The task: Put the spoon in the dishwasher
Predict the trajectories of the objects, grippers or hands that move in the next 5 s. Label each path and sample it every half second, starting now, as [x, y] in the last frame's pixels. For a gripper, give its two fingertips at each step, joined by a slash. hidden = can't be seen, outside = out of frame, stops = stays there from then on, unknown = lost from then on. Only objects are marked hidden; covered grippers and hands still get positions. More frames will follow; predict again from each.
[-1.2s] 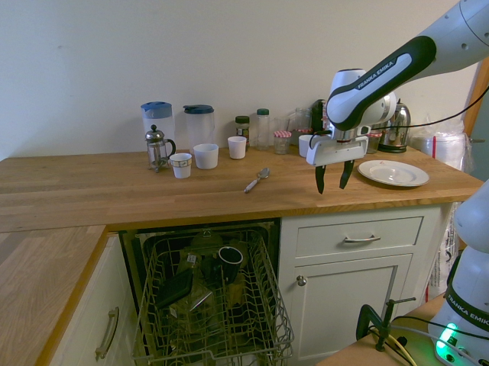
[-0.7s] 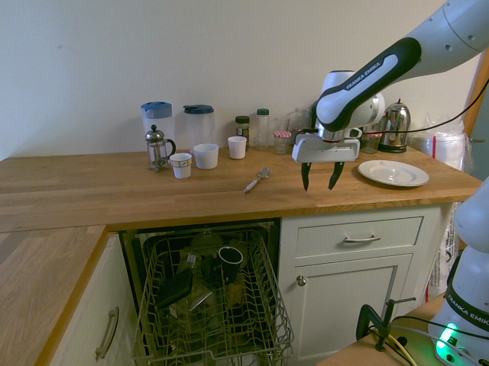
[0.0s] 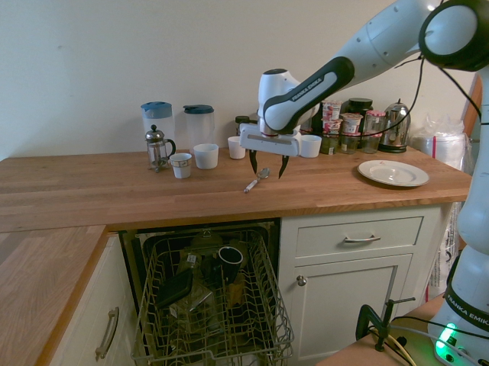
metal spoon with white handle: [258, 180] [258, 180] [258, 180] [257, 180] [257, 181] [256, 180] [253, 177] [248, 210] [250, 250] [254, 291] [251, 301]
robot gripper: [255, 174]/[279, 178] [252, 176]/[275, 180] [249, 177]/[270, 182] [251, 179]/[266, 182] [253, 181]/[262, 183] [255, 181]/[258, 182] [252, 178]/[255, 179] [246, 212]/[250, 212] [248, 252]/[252, 252] [252, 293]/[256, 292] [249, 303]/[253, 302]

